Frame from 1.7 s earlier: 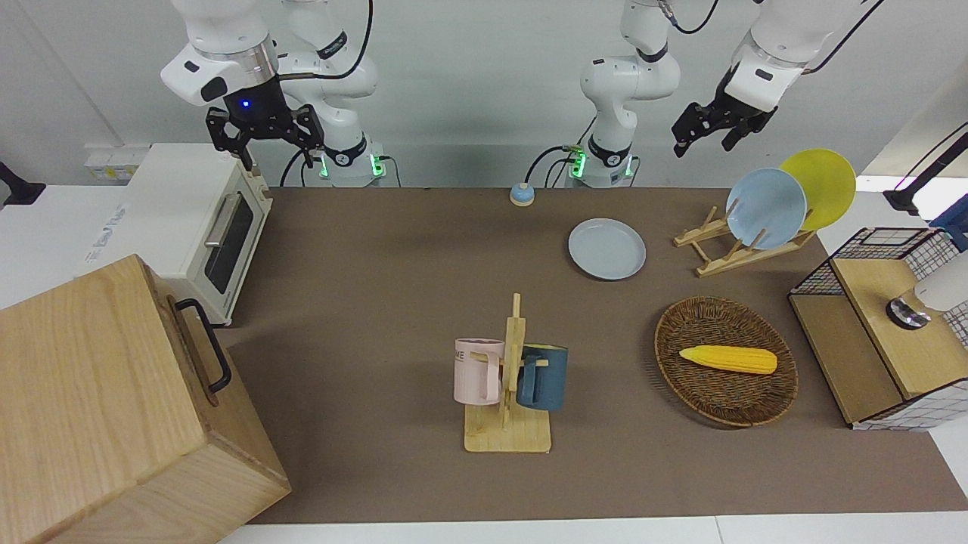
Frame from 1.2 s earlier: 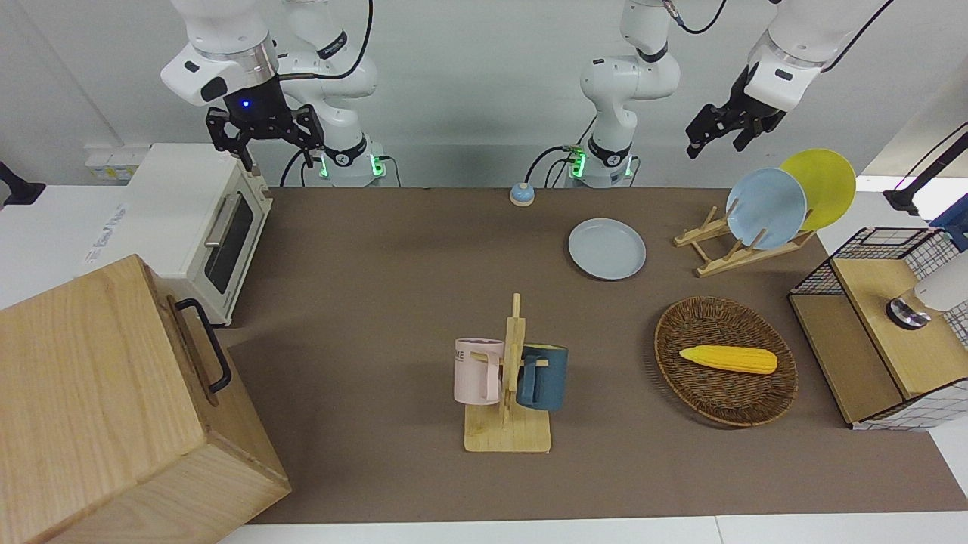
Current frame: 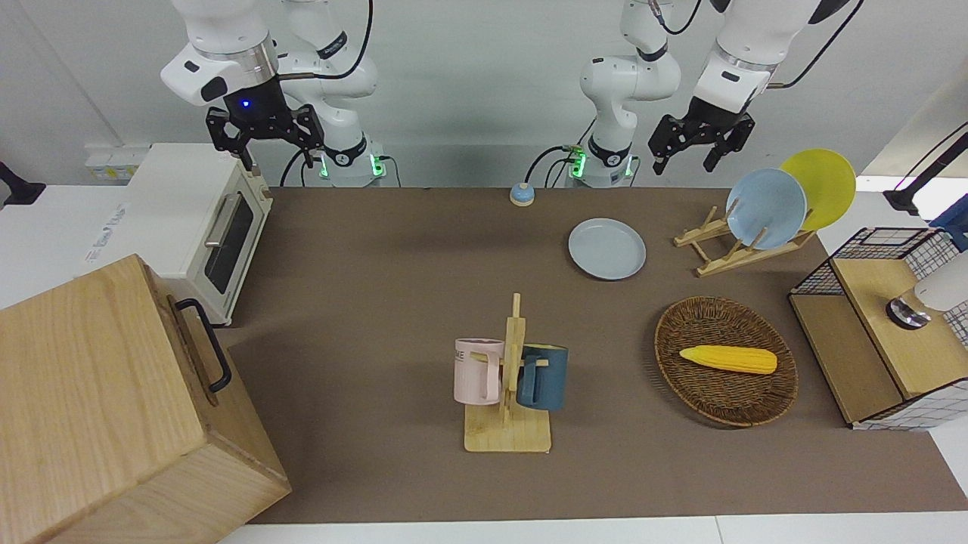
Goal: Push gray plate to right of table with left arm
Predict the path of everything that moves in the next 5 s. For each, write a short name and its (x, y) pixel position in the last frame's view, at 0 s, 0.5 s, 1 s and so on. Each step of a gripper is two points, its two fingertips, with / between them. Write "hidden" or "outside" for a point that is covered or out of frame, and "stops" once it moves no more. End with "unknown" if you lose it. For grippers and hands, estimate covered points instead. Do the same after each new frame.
right gripper: (658, 174)/(708, 171) (652, 191)/(698, 187) (645, 209)/(689, 204) (639, 223)/(678, 218) (632, 232)/(666, 227) (625, 240)/(654, 237) (625, 243)/(647, 240) (627, 242)/(643, 240) (634, 242)/(638, 240) (634, 242)/(638, 240) (619, 243)/(624, 242)

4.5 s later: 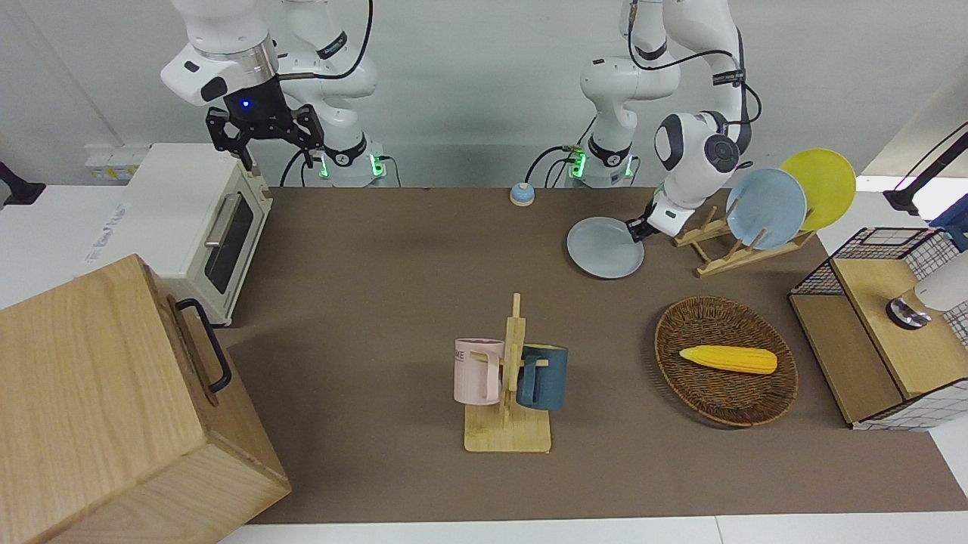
gray plate: (605, 248) (591, 249) (534, 251) (508, 250) (463, 252) (442, 254) (423, 256) (413, 257) stops
right gripper: (634, 242)/(638, 240) (618, 243)/(623, 242) (563, 243)/(567, 242) (537, 240)/(541, 239) (492, 240)/(496, 239) (470, 241)/(474, 240) (451, 242)/(455, 241) (440, 244)/(448, 241) (436, 245)/(461, 237) (482, 241)/(518, 233) (566, 239)/(606, 234)

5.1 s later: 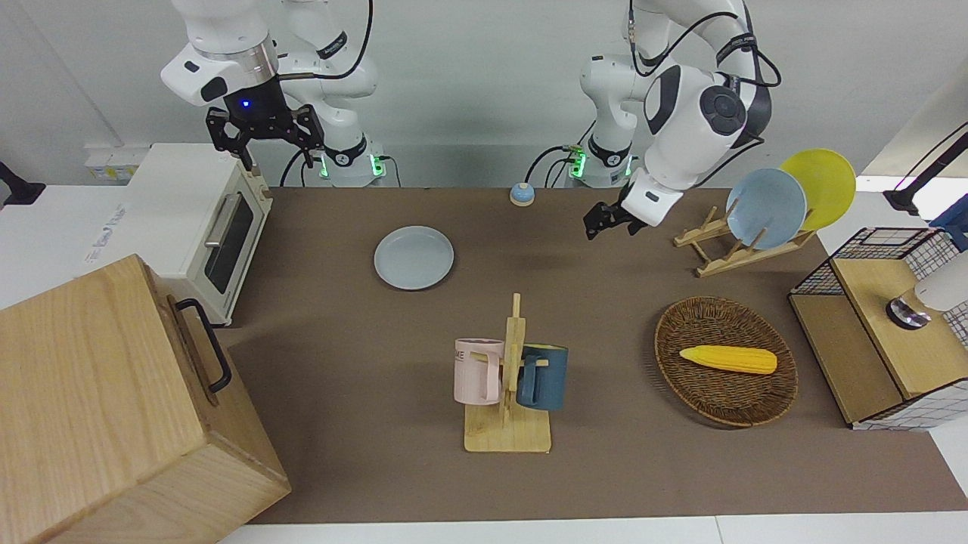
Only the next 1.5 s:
right gripper: (590, 239)/(631, 234) (655, 215)/(702, 210) (704, 204)/(752, 203) (717, 196)/(768, 193)

